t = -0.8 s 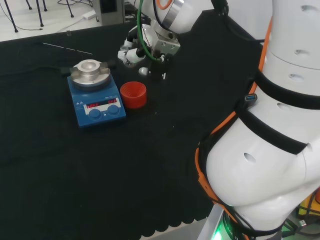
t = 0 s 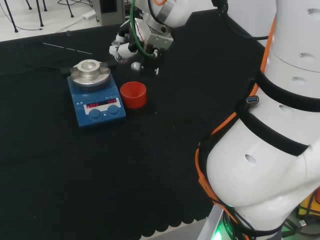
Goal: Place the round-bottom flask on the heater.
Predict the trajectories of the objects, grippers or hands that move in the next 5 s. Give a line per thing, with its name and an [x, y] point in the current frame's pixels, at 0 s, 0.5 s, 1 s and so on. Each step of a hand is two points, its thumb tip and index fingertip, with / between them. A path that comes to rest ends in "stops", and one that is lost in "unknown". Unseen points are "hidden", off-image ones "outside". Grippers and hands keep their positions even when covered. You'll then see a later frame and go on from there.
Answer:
clear round-bottom flask: [119, 53] [109, 48] [99, 48] [92, 50] [89, 52] [90, 53] [88, 55] [87, 57] [87, 60] stops
robot hand: [117, 53]/[111, 49] [106, 48]/[101, 44] [97, 47]/[91, 44] [89, 49]/[84, 46] [87, 51]/[81, 48] [88, 52]/[82, 49] [85, 54]/[80, 51] [84, 56]/[79, 53] [85, 58]/[79, 56] [86, 60]/[80, 57] [87, 61]/[82, 56]

